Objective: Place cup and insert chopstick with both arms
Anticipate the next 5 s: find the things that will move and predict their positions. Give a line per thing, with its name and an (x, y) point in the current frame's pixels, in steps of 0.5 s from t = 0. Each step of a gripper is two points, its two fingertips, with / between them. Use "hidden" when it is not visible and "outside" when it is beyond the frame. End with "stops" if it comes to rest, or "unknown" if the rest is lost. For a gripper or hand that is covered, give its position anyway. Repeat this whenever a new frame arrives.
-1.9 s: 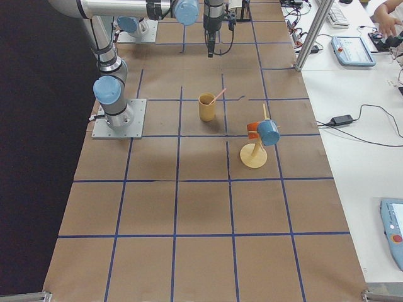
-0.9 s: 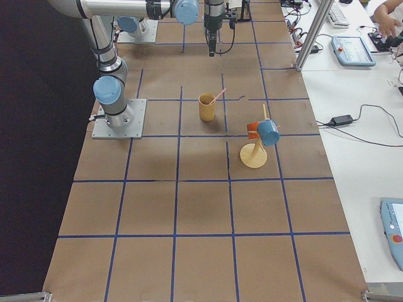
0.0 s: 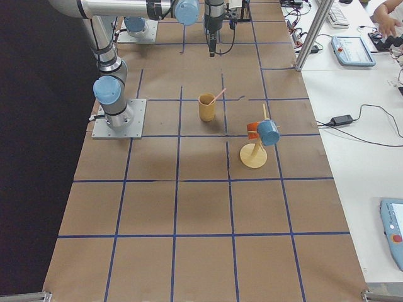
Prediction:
left gripper: (212, 57)/(212, 52) (212, 57)/(212, 52) (212, 59)/(212, 54) (212, 60)/(212, 56) (213, 65)/(213, 61) (219, 80)/(219, 75) (219, 89)/(219, 84) (220, 97)/(220, 92) (222, 100)/(222, 95) (222, 102)/(222, 97) (220, 102)/(220, 97)
right gripper: outside outside outside outside outside outside outside (223, 44)/(223, 41) (223, 49)/(223, 46) (222, 53)/(222, 49) (222, 53)/(222, 49)

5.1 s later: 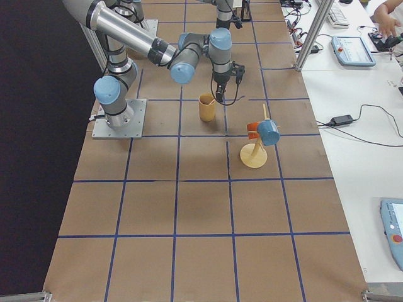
pink chopstick: (214, 101) (214, 101) (215, 98) (217, 94) (225, 81) (230, 66) (230, 54) (230, 44) (228, 40) stops
left gripper: (219, 102)/(219, 98) (218, 99)/(218, 97) (220, 95)/(220, 93) (222, 91)/(222, 89) (231, 77)/(231, 75) (236, 61)/(236, 59) (236, 49)/(236, 47) (235, 39)/(235, 38) (233, 35)/(233, 33) stops
right gripper: (222, 53)/(222, 48) (222, 32)/(222, 27) outside outside outside outside outside outside outside outside outside

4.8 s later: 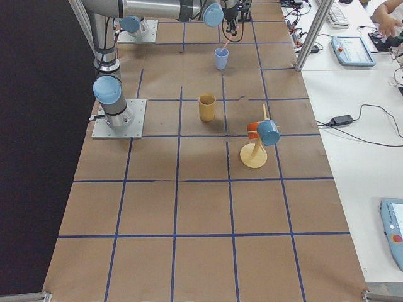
pink chopstick: (229, 40) (227, 41) (225, 41) (224, 43) (225, 47) (225, 51) stops
left gripper: (234, 35)/(234, 33) (231, 36)/(231, 34) (229, 37)/(229, 35) (228, 39)/(228, 37) (229, 42)/(229, 39) (231, 45)/(229, 42) (226, 50)/(225, 45) (216, 54)/(215, 50) (207, 59)/(207, 54) (205, 61)/(205, 57) (214, 60)/(214, 56)

